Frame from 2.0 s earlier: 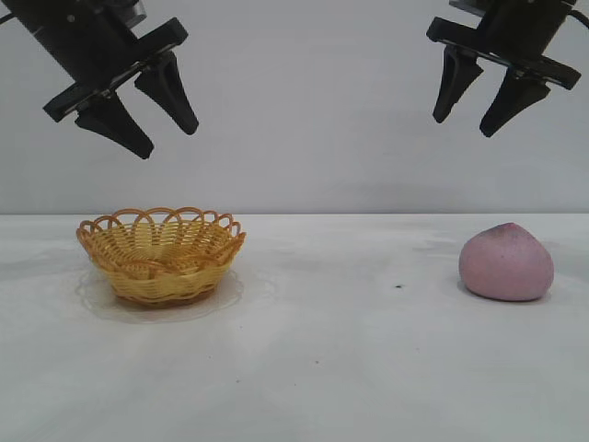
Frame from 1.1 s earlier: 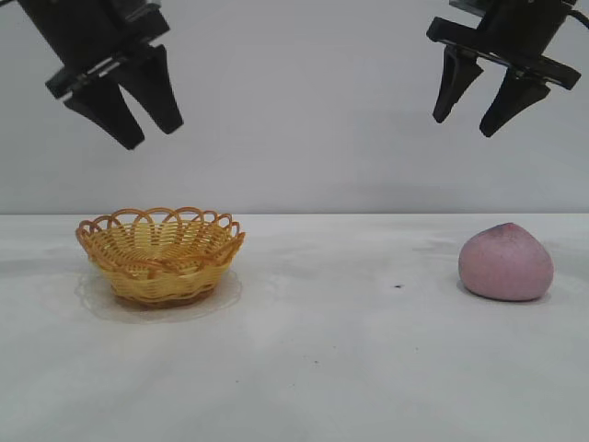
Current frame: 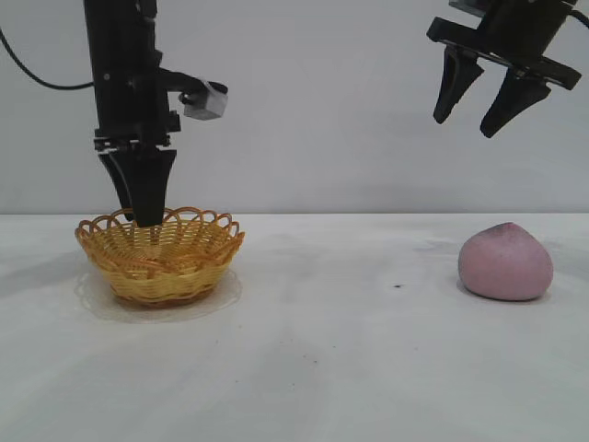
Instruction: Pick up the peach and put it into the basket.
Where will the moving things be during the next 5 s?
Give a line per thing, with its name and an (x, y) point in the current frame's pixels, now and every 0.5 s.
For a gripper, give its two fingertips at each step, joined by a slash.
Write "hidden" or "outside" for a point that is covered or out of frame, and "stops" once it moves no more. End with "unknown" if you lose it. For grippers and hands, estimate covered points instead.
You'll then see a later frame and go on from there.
yellow wicker basket: (160, 256) (184, 236) (231, 197) (279, 158) (302, 221) (306, 257) stops
robot's left gripper: (140, 225)/(148, 229) (153, 248)/(155, 249) (176, 154)/(176, 154) (197, 168)/(197, 168) (225, 256)/(225, 256) (233, 272)/(233, 272) (205, 287)/(260, 253) (95, 214)/(142, 210) outside/(5, 166) outside outside

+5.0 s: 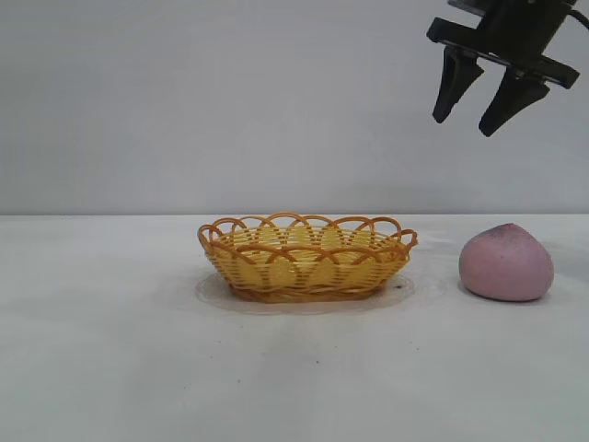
pink peach: (506, 263) (506, 263) (506, 263) (506, 263) (506, 263) (506, 263) (506, 263) (506, 267) (504, 222) (403, 123) (321, 200)
robot's right gripper: (440, 130)/(469, 139) (441, 131)/(469, 140) (441, 131)/(470, 140) (442, 128)/(470, 138) (473, 101)/(503, 110) (458, 136)/(496, 138) (487, 212)/(522, 212) (483, 265)/(512, 264) (504, 224)/(504, 224) (396, 112)/(396, 112) (314, 194)/(314, 194)

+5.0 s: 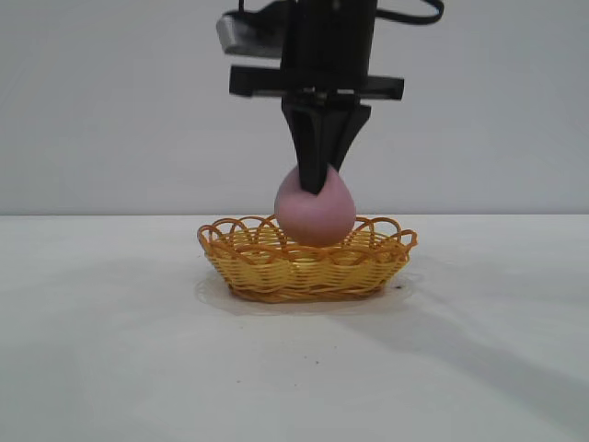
pink peach: (315, 206) (315, 246) stops
robot's right gripper: (314, 201)/(314, 201) (296, 238)/(327, 232) (321, 157)/(361, 155) (517, 147)/(561, 145) outside outside outside stops

